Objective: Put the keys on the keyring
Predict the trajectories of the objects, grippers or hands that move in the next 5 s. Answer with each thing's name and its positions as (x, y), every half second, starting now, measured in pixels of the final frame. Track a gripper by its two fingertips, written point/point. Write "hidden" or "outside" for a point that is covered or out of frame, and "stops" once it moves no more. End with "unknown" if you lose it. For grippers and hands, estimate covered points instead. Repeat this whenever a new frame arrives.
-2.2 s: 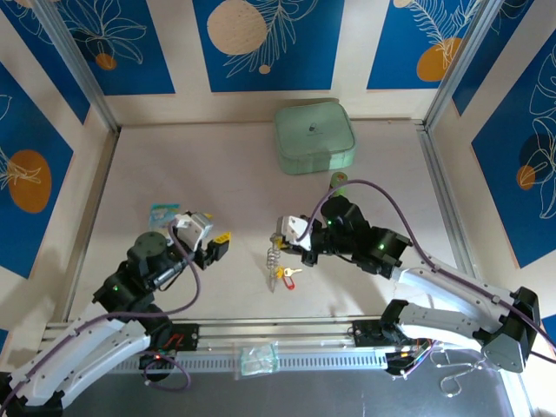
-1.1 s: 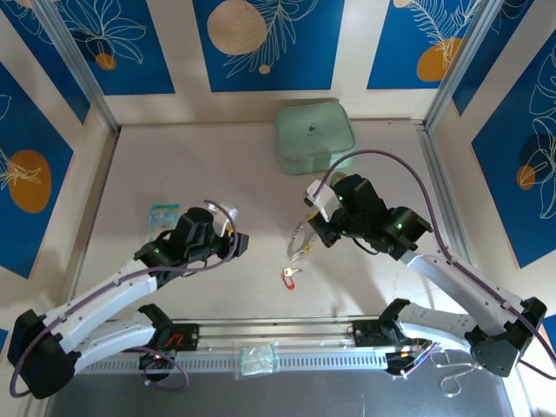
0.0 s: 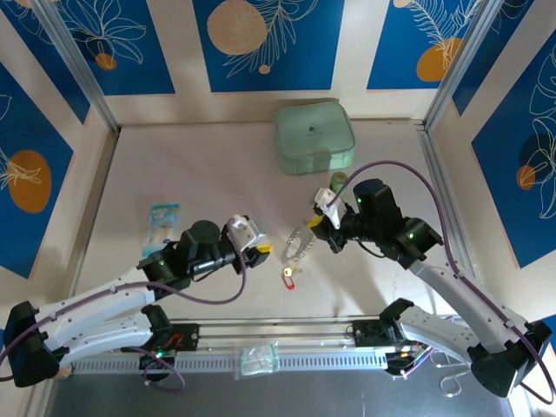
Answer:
metal keyring plate: (298, 243) (292, 243) (286, 243) (282, 244) (278, 247) (276, 250) (274, 252) (273, 250) stops
key with yellow tag: (295, 267) (292, 268) (290, 270) (284, 267) (278, 262) (278, 264) (279, 267) stops
robot's right gripper: (310, 224)/(310, 223) (294, 226)/(294, 226) (288, 222)/(288, 221) (285, 222)/(285, 222) (281, 228)/(281, 227) (276, 234)/(276, 233) (274, 234)/(274, 234) (274, 231)/(274, 231) stops

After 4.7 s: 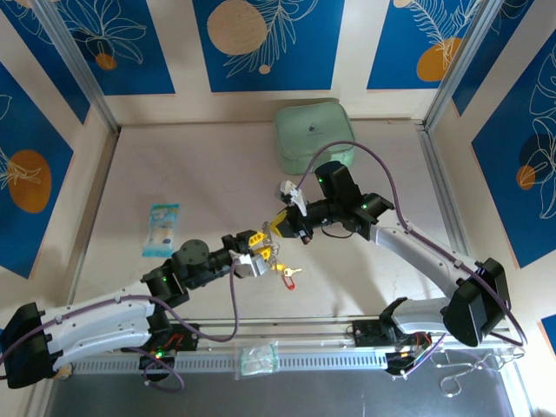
metal keyring plate: (270, 247) (270, 248) (270, 249) (270, 250) (271, 250) (271, 254) (271, 258) (271, 259) (270, 260) (272, 250) (284, 235)
key with yellow tag: (278, 267) (276, 269) (275, 271) (274, 273) (274, 273) (273, 275) (272, 277) (274, 277) (276, 280) (275, 268) (284, 247)
robot's left gripper: (266, 236)/(269, 245) (263, 232)/(266, 241) (265, 234)/(268, 242) (259, 233)/(264, 249) (245, 213)/(256, 232) (263, 232)/(266, 243) (267, 234)/(268, 239) (259, 235)/(262, 249) (250, 233)/(254, 246) (235, 222)/(245, 237) (233, 244)/(246, 251)
robot's right gripper: (271, 228)/(271, 228) (271, 232)/(271, 232) (271, 233)/(271, 233) (271, 233)/(271, 233) (273, 232)/(273, 232) (271, 238)/(271, 237) (271, 238)/(271, 238) (273, 245)/(273, 245) (271, 242)/(271, 242) (277, 231)/(277, 231) (297, 213)/(297, 213)

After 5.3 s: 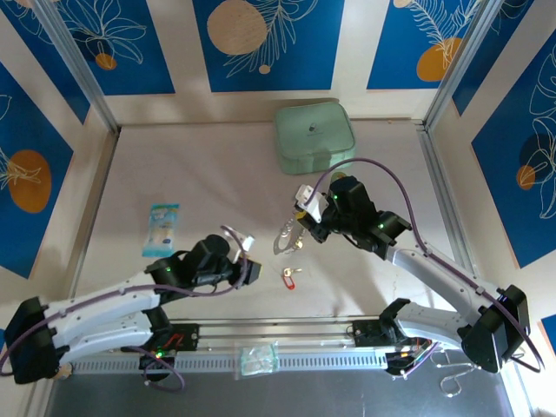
metal keyring plate: (290, 235) (293, 233) (291, 234) (293, 236) (293, 236) (293, 236) (291, 237) (285, 242) (280, 247) (274, 252) (270, 255)
key with yellow tag: (297, 243) (294, 239) (291, 241) (292, 242) (293, 242) (292, 242) (291, 244) (287, 249) (283, 255) (279, 260) (274, 263)
key with red tag: (290, 277) (290, 277) (290, 277) (290, 277) (291, 277) (292, 277) (289, 276) (277, 269) (265, 262) (255, 257) (253, 258)
robot's left gripper: (249, 259)/(259, 266) (271, 275)/(277, 285) (278, 271)/(281, 279) (280, 271)/(283, 277) (282, 271)/(285, 276) (284, 269)/(287, 275) (285, 272)/(287, 274) (281, 269)/(281, 269) (256, 243)/(256, 243) stops
robot's right gripper: (300, 215)/(300, 214) (302, 215)/(302, 214) (302, 216)/(302, 216) (302, 217)/(302, 217) (302, 218)/(302, 217) (301, 218)/(302, 218) (301, 219)/(302, 218) (302, 218)/(302, 218) (298, 218)/(298, 217) (275, 234)/(275, 234) (264, 242)/(264, 242)

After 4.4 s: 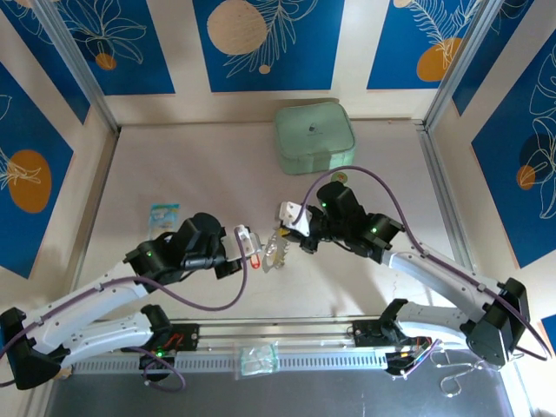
metal keyring plate: (275, 251) (271, 254) (268, 256) (262, 263) (261, 261) (261, 260) (261, 260) (261, 258) (261, 263) stops
key with yellow tag: (280, 260) (275, 263) (271, 265) stops
key with red tag: (255, 257) (253, 258) (249, 261) (253, 257) (253, 257) (253, 257) (253, 257) (252, 256) (251, 254) (250, 250) (249, 248)
robot's left gripper: (251, 249)/(251, 249) (254, 246)/(254, 246) (247, 252)/(247, 252) (250, 248)/(250, 248) (250, 247)/(250, 247) (250, 246)/(250, 246) (250, 246)/(250, 246) (250, 244)/(250, 244) (249, 240)/(249, 240) stops
robot's right gripper: (281, 230)/(281, 229) (262, 244)/(262, 244) (268, 238)/(268, 238) (262, 246)/(262, 245) (260, 248)/(260, 248) (259, 247)/(259, 247) (258, 249)/(258, 249) (258, 249)/(258, 249) (258, 248)/(258, 247) (256, 253)/(256, 253) (266, 243)/(269, 233)

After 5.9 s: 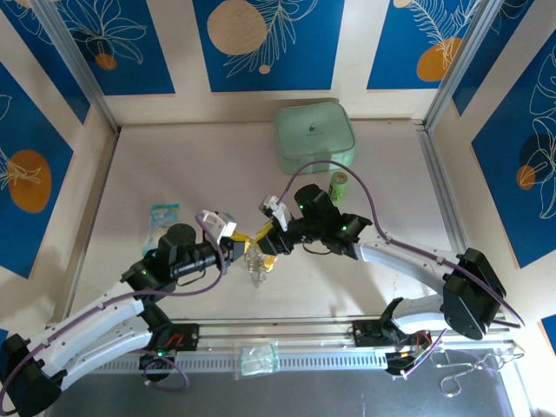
metal keyring plate: (256, 263) (254, 264) (254, 263) (255, 263) (255, 262) (255, 264) (255, 266) (256, 266) (251, 257) (245, 249) (240, 243)
key with yellow tag: (269, 262) (268, 263) (268, 263) (268, 264) (268, 264) (268, 265) (267, 265) (267, 265) (258, 263) (249, 262) (240, 259)
key with red tag: (249, 248) (248, 248) (248, 248) (248, 248) (247, 250) (249, 251) (247, 255) (250, 254) (244, 248) (238, 242) (234, 239)
robot's left gripper: (248, 238)/(248, 238) (248, 238)/(248, 238) (248, 238)/(248, 238) (245, 237)/(245, 237) (236, 238)/(244, 243) (240, 233)/(246, 244) (245, 240)/(247, 254) (251, 252)/(251, 252) (246, 232)/(246, 232) (233, 227)/(233, 227) (231, 231)/(231, 231)
robot's right gripper: (255, 243)/(258, 236) (251, 247)/(254, 242) (251, 243)/(252, 243) (256, 244)/(256, 244) (257, 244)/(257, 244) (257, 247)/(257, 247) (257, 250)/(257, 250) (257, 250)/(257, 250) (272, 253)/(275, 240) (249, 276)/(253, 262) (236, 257)/(244, 241)

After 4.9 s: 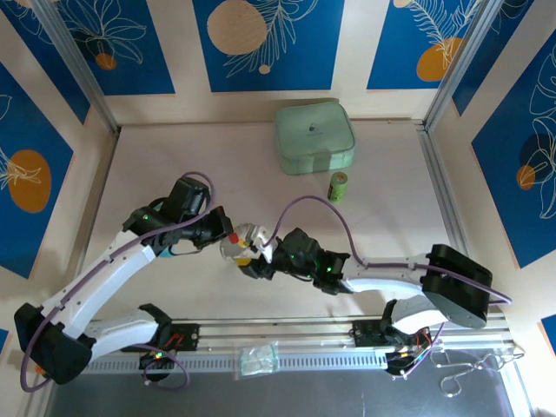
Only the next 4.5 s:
key with yellow tag: (242, 261) (235, 252) (231, 247) (235, 250) (242, 255) (246, 254) (248, 243) (236, 250) (227, 260) (226, 260)
robot's right gripper: (238, 259)/(246, 243) (234, 248)/(243, 232) (232, 240)/(234, 235) (236, 242)/(236, 241) (241, 248)/(241, 247) (241, 247)/(242, 244) (249, 255)/(255, 241) (237, 242)/(243, 230) (236, 238)/(239, 230) (238, 235)/(238, 235)

